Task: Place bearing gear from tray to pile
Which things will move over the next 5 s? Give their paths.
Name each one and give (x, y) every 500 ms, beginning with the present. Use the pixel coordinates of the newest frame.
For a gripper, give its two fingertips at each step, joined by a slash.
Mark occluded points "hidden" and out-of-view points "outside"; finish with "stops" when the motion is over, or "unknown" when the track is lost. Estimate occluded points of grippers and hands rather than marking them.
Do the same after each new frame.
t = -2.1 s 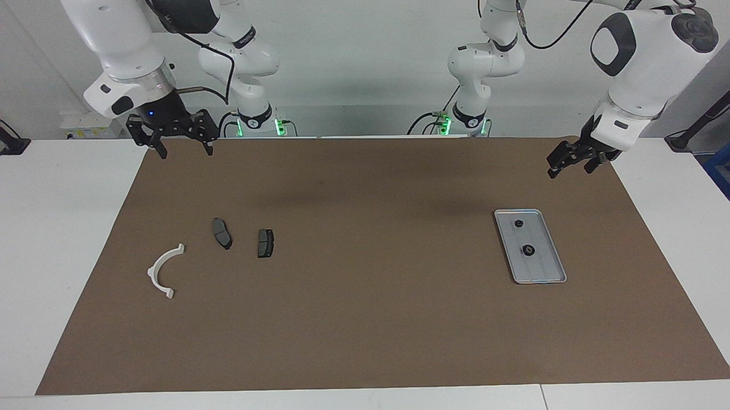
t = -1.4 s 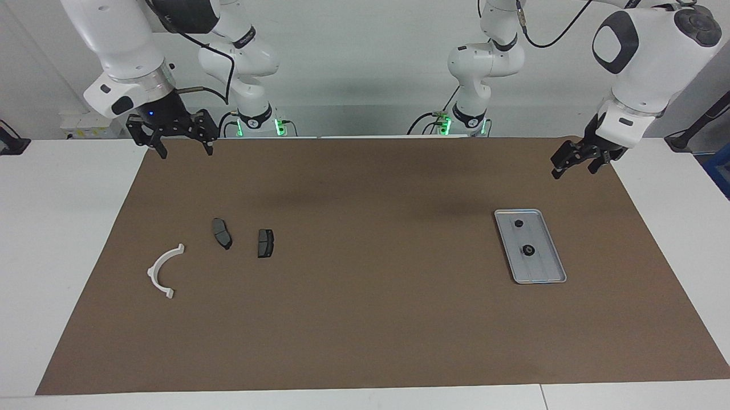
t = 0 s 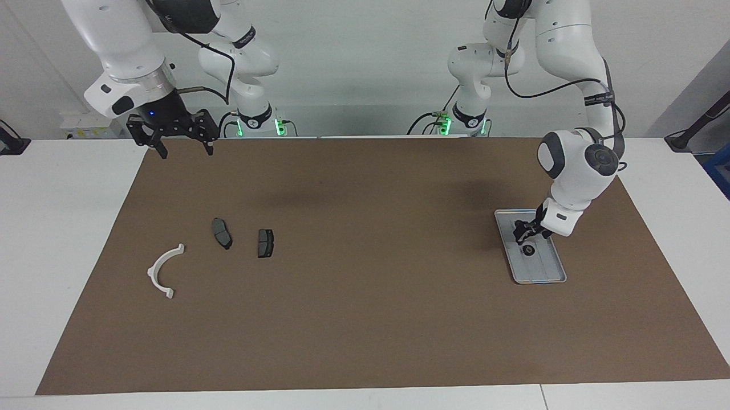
larger black bearing gear: (528, 249) (528, 249) (528, 249) (528, 249) (523, 248) (465, 248) (406, 247) (393, 247) stops
robot's left gripper: (520, 245)/(544, 238) (521, 251)/(543, 245) (521, 253)/(542, 247) (524, 254)/(537, 250) (521, 252)/(530, 248) (438, 254)/(446, 248) (401, 253)/(409, 246) (391, 252)/(399, 246) (418, 252)/(439, 236) (498, 226)/(525, 217) (523, 222)/(550, 217)
robot's right gripper: (167, 156)/(209, 153) (167, 156)/(210, 153) (174, 156)/(216, 152) (177, 156)/(220, 152) (183, 155)/(225, 151) (181, 155)/(223, 151) (181, 155)/(224, 151) (181, 155)/(224, 151) (182, 155)/(224, 151) (249, 157)/(288, 156) (325, 186)/(359, 191)

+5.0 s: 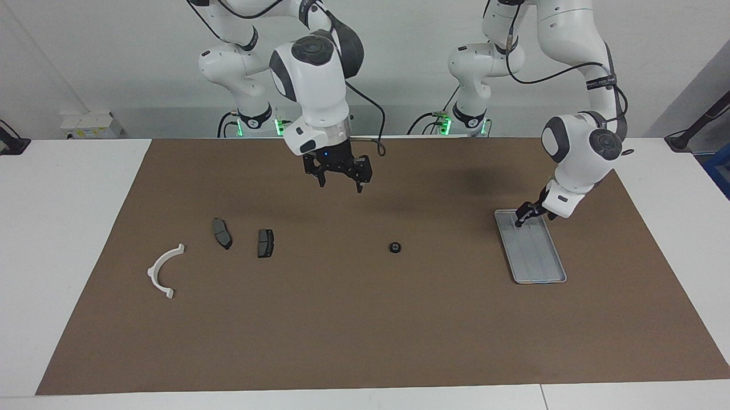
larger black bearing gear: (395, 247) (395, 247) (395, 247) (395, 247) (395, 247) (395, 247) (395, 247) (395, 247) (397, 248) (394, 249) (353, 246)
smaller black bearing gear: (519, 223) (519, 223) (519, 223) (519, 223) (519, 223) (519, 223) (519, 223) (523, 221) (525, 221) (520, 222) (492, 225)
robot's left gripper: (523, 223)/(550, 218) (514, 228)/(535, 222) (512, 226)/(528, 222) (512, 226)/(528, 221) (513, 226)/(529, 222) (513, 226)/(527, 223) (516, 226)/(522, 224) (525, 223)/(532, 221) (522, 224)/(528, 221) (519, 225)/(525, 222) (513, 227)/(519, 224)
robot's right gripper: (326, 186)/(360, 192) (362, 216)/(393, 225) (376, 237)/(406, 247) (381, 238)/(409, 246) (380, 245)/(409, 254) (384, 247)/(408, 255) (388, 246)/(408, 253) (388, 250)/(403, 255) (391, 251)/(401, 255) (389, 252)/(399, 256) (365, 246)/(377, 249)

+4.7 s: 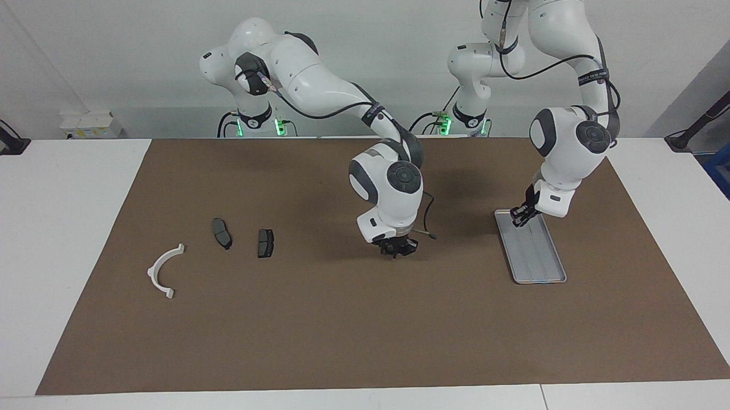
larger black bearing gear: (391, 249) (331, 243) (254, 263) (216, 287) (216, 294) stops
smaller black bearing gear: (519, 222) (477, 227) (428, 242) (402, 250) stops
robot's left gripper: (518, 225)/(524, 222) (493, 229)/(499, 225) (417, 245)/(423, 241) (404, 253)/(409, 249) (398, 254)/(404, 249) (397, 257)/(409, 248) (485, 228)/(508, 209) (547, 175)/(574, 161) (548, 175)/(575, 163) (548, 178)/(576, 165) (547, 169)/(577, 160)
robot's right gripper: (383, 252)/(393, 255) (338, 245)/(351, 247) (242, 266)/(256, 262) (215, 295)/(228, 291) (212, 303)/(224, 299) (210, 303)/(229, 297) (252, 275)/(286, 273) (336, 243)/(367, 252) (371, 241)/(401, 252) (385, 239)/(413, 251) (386, 244)/(411, 254)

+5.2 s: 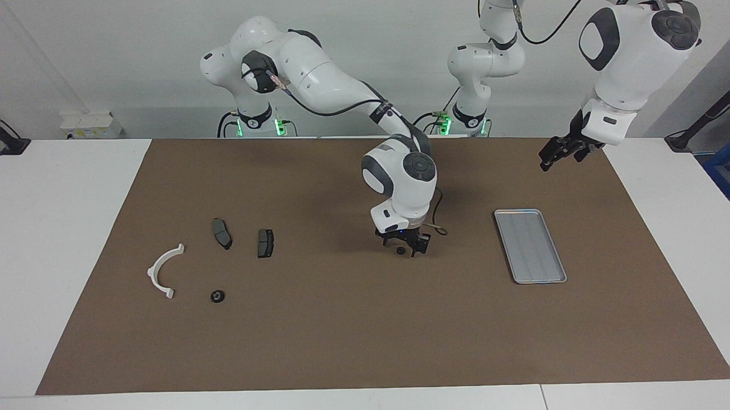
smaller black bearing gear: (400, 251) (399, 251) (377, 259) (354, 266) (328, 277) (293, 294) (266, 307) stops
robot's right gripper: (389, 247)/(412, 256) (394, 252)/(410, 258) (397, 255)/(404, 258) (388, 257)/(395, 260) (312, 281)/(320, 282) (265, 313)/(273, 312) (263, 313)/(272, 312) (247, 306)/(281, 298) (220, 271)/(258, 265) (195, 216)/(237, 212) (166, 177)/(212, 170)

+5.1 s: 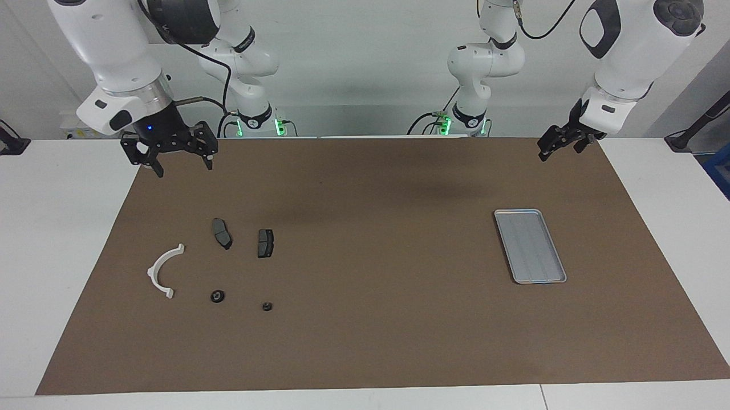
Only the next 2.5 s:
robot's right gripper: (163, 174)/(209, 167) (162, 156)/(205, 150) (163, 166)/(206, 164) stops

